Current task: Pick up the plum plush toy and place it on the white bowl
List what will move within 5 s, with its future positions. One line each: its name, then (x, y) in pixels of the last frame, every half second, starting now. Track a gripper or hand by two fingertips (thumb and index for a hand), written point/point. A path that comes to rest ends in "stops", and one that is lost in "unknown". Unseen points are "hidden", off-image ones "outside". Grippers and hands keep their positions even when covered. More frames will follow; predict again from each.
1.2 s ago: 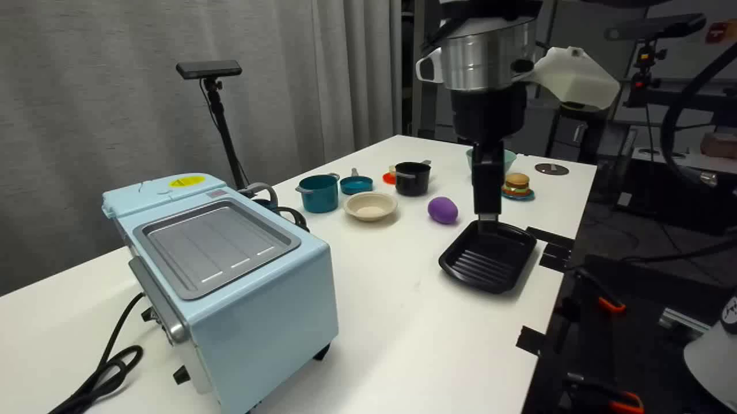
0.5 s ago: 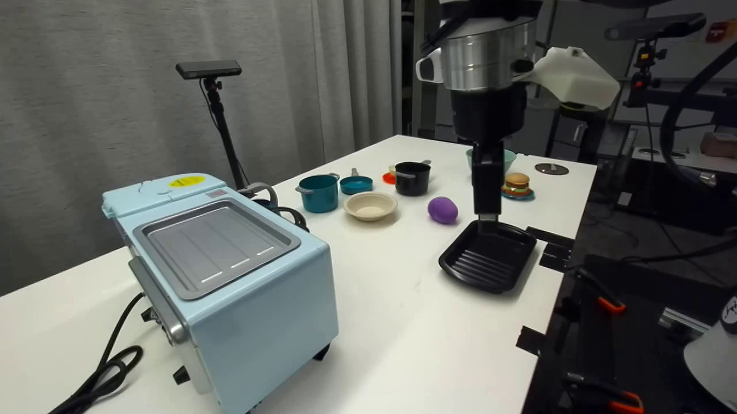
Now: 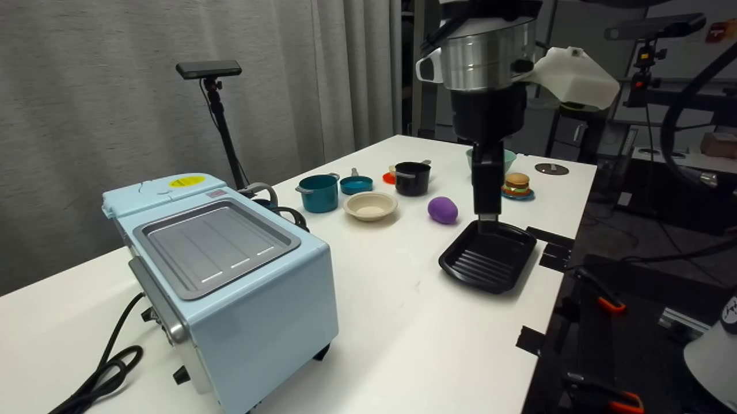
purple plum plush toy: (442, 209) (442, 209) (442, 209) (442, 209) (443, 209) (445, 208) (446, 206) (447, 202) (445, 181) (408, 154) (382, 160)
human hand: outside outside outside outside outside outside outside outside outside (726, 137)/(714, 143) (713, 158)/(698, 166)
gripper: (489, 192)/(488, 228) (485, 179)/(478, 206) (467, 165)/(453, 180) (449, 167)/(432, 180) (431, 189)/(412, 203) (441, 201)/(421, 214) (454, 204)/(434, 216) (456, 207)/(443, 214) (448, 192)/(445, 193) (407, 166)/(407, 166) (374, 171)/(374, 171)

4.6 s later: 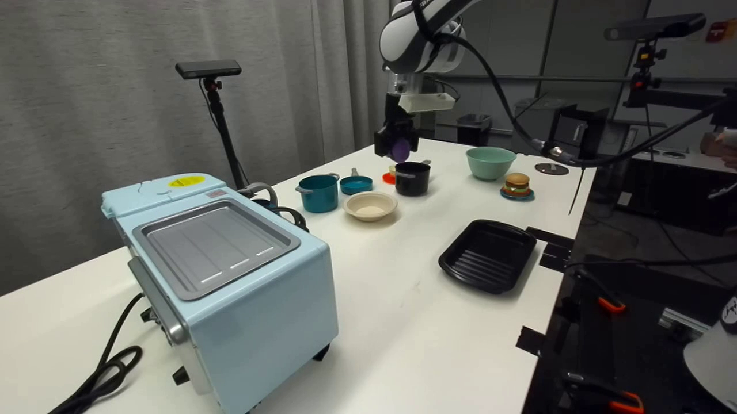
purple plum plush toy: (398, 149) (378, 162) (378, 180) (379, 188) (379, 195) (378, 200) stops
human hand: (726, 137)/(714, 143) (709, 163)/(695, 172) (702, 176)/(686, 184) (706, 186)/(690, 195) (714, 184)/(696, 192) (722, 178)/(704, 185) (732, 155)/(720, 161) outside outside outside outside
gripper: (395, 165)/(395, 165) (374, 176)/(374, 176) (376, 193)/(376, 193) (378, 201)/(378, 201) (381, 208)/(377, 209) (389, 204)/(370, 209) (393, 195)/(367, 201) (396, 179)/(369, 184) (406, 169)/(379, 174) stops

